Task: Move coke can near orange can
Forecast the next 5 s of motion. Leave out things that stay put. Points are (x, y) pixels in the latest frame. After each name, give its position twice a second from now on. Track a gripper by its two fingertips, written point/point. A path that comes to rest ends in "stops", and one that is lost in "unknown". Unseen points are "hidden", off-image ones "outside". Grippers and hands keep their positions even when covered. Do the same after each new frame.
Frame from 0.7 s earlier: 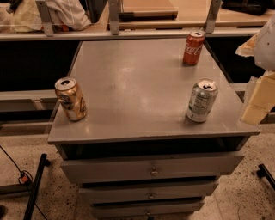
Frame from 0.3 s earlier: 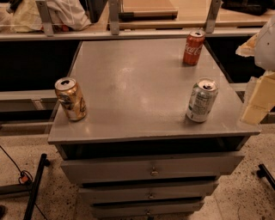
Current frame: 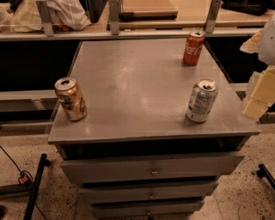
red coke can: (193, 48) (193, 48) (193, 48) (193, 48) (193, 48) (193, 48) (194, 48) (194, 47) (193, 44) (176, 48) (152, 63)
robot gripper: (243, 120)/(241, 49) (227, 87)/(237, 28) (212, 67)/(227, 21) (197, 54)/(213, 23) (185, 46)/(199, 28) (182, 47)/(194, 33) (183, 49)/(192, 37) (185, 49)/(193, 39) (185, 46)/(192, 37) (170, 51)/(177, 39) (147, 66)/(154, 50)

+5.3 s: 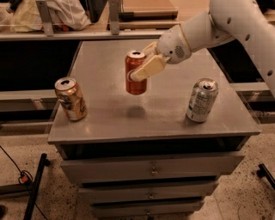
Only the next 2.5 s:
red coke can: (136, 72) (126, 79) (117, 86) (109, 92) (109, 93) (110, 95)
robot gripper: (132, 77)/(138, 57) (122, 85)/(127, 64) (113, 94)/(116, 71) (105, 99)/(108, 77) (108, 105)/(107, 72) (112, 110)/(107, 66)

